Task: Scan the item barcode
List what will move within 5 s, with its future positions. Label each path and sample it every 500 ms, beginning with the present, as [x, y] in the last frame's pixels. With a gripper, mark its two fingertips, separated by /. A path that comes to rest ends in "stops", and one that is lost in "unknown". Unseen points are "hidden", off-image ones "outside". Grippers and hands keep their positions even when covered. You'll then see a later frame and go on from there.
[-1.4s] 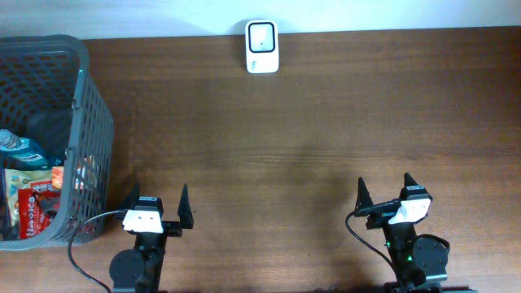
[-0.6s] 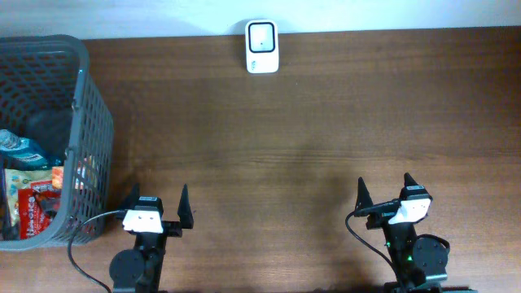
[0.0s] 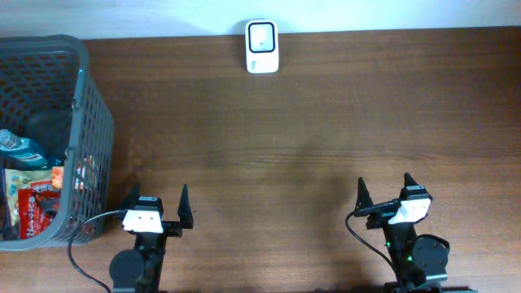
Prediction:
robot's left gripper: [139, 184]/[183, 187] [148, 178]/[201, 201] [153, 201]/[210, 231] [164, 127]/[212, 170] [141, 83]/[188, 87] outside/[7, 51] outside outside outside/[13, 127] [8, 161]/[24, 130] [18, 163]/[31, 137]

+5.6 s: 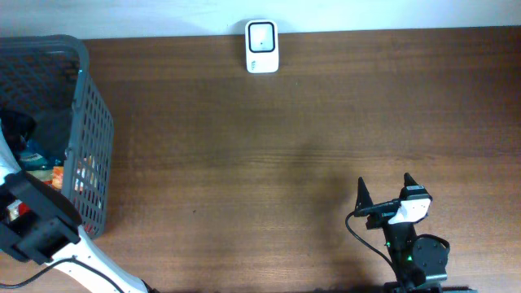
teal mouthwash bottle: [27, 151] [27, 152] [7, 111] [64, 18] [256, 44] [324, 100] stops
robot's left gripper: [19, 160]/[29, 140] [18, 156]/[25, 142] outside [37, 27]/[46, 12] [246, 42]/[262, 37] [318, 95]/[331, 95] [302, 97]/[340, 98] [310, 90]/[349, 90] [310, 89]/[350, 90] [303, 81]/[343, 79] [256, 48]/[308, 42]

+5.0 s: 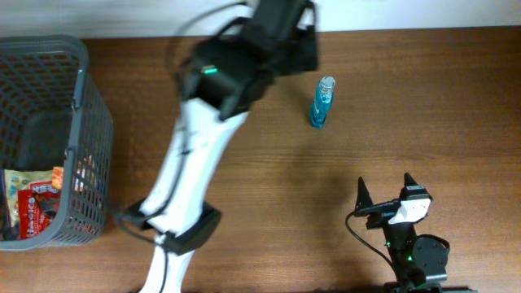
small orange pack: [64, 177] hidden [64, 177] [64, 177] [64, 177] hidden hidden [75, 72] [253, 87] [282, 109] [280, 111]
robot's left gripper: [256, 48]/[308, 42] [44, 51]/[96, 20] outside/[9, 101] [33, 201]/[47, 160] [57, 201]/[72, 166] [73, 182]/[82, 158] [71, 157]/[71, 157] [71, 72]/[71, 72] [255, 79]/[255, 79] [281, 104]/[288, 104] [238, 69]/[276, 67]

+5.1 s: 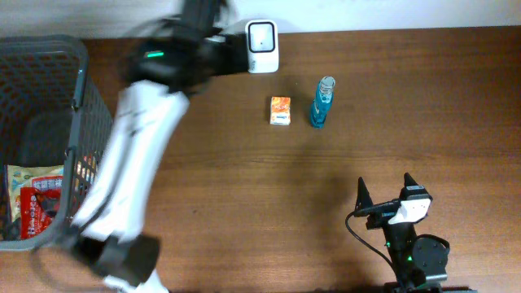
black and red snack packet: [55, 205] [55, 205] hidden hidden hidden hidden [232, 96] [258, 118] [267, 125] stops
robot's left gripper: [199, 56]/[244, 50] outside/[14, 121] [53, 207]/[67, 166] [61, 212]/[67, 191] [59, 186]/[59, 186] [63, 53]/[63, 53] [251, 93]/[251, 92] [266, 110]/[273, 109] [229, 80]/[263, 77] [9, 151]/[35, 108] [50, 206]/[67, 169]

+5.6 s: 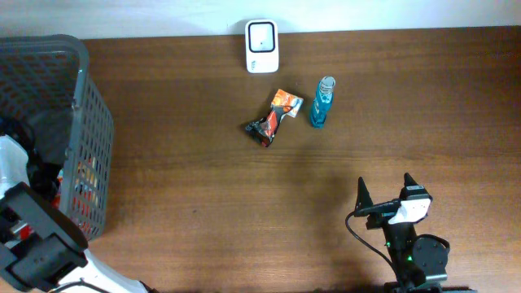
red Hacks candy bag: [47, 212] [50, 136] [127, 118] [223, 115] [239, 120] stops
robot's left gripper: [51, 205]/[51, 204] [22, 125]/[22, 125] [167, 34]/[167, 34] [247, 83]/[247, 83] [240, 86]/[274, 88] [18, 100]/[53, 61] [43, 156]/[64, 122] [45, 158]/[63, 129] [15, 151]/[32, 113] [13, 191]/[30, 153] [36, 185]/[50, 152]

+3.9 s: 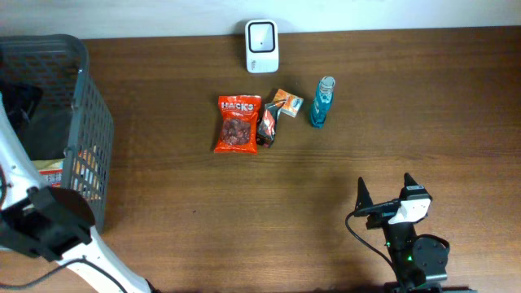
yellow snack bag: [45, 185] [45, 185] [45, 185] [46, 187] [48, 190] [50, 193] [41, 171] [29, 142] [128, 139] [227, 136] [247, 134]
robot's left gripper: [20, 147]/[36, 112] [9, 179]/[28, 140] [27, 189]/[42, 154] [49, 185]/[60, 155] [61, 183]/[61, 183] [38, 191]/[57, 154] [57, 199]/[60, 195] [20, 139]/[20, 139] [158, 56]/[158, 56] [229, 114]/[249, 115] [217, 99]/[257, 99]

